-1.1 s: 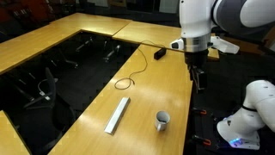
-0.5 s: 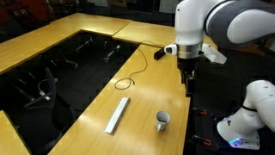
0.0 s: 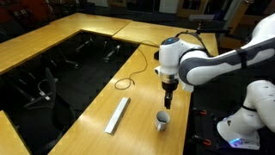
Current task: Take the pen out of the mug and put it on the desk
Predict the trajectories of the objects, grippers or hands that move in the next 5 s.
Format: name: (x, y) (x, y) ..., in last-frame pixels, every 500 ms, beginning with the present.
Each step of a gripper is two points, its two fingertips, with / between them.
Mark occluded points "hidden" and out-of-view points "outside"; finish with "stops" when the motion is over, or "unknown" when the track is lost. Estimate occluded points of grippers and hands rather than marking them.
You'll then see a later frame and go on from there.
black pen: (162, 121) (162, 121) (162, 121) (162, 121) (162, 121) (162, 121) (162, 119) (164, 114) (165, 104) (166, 93) hidden
gripper: (170, 96)/(168, 108) (172, 103)/(166, 113) (171, 111)/(167, 116) (168, 117)/(166, 119) (167, 117)/(163, 120) (167, 119)/(163, 121) (165, 121)/(164, 122) (166, 119)/(165, 120) (169, 103)/(168, 104) (169, 90)/(168, 90) (177, 95)/(175, 95)

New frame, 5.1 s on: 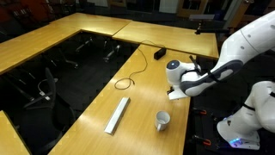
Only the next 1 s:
gripper: (178, 97)/(176, 98) (179, 103)/(177, 104) (177, 100)/(168, 101)

